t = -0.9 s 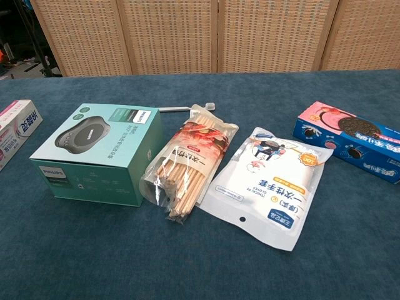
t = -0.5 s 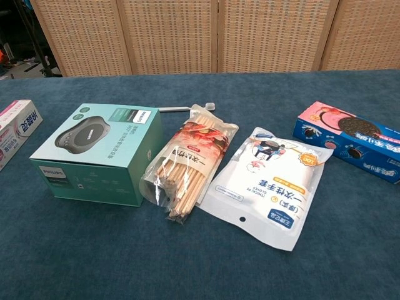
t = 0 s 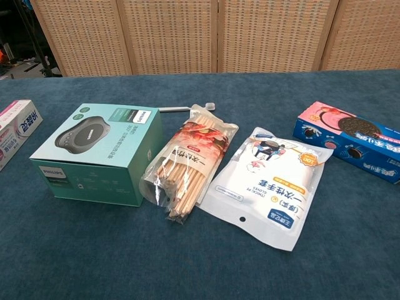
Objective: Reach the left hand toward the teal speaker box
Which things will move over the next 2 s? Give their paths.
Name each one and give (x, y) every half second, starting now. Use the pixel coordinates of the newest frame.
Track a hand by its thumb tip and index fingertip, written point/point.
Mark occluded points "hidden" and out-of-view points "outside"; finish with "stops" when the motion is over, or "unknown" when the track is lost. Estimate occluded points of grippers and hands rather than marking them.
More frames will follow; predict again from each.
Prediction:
left robot hand: outside outside outside (1, 129)/(31, 98) (6, 152)/(53, 122)

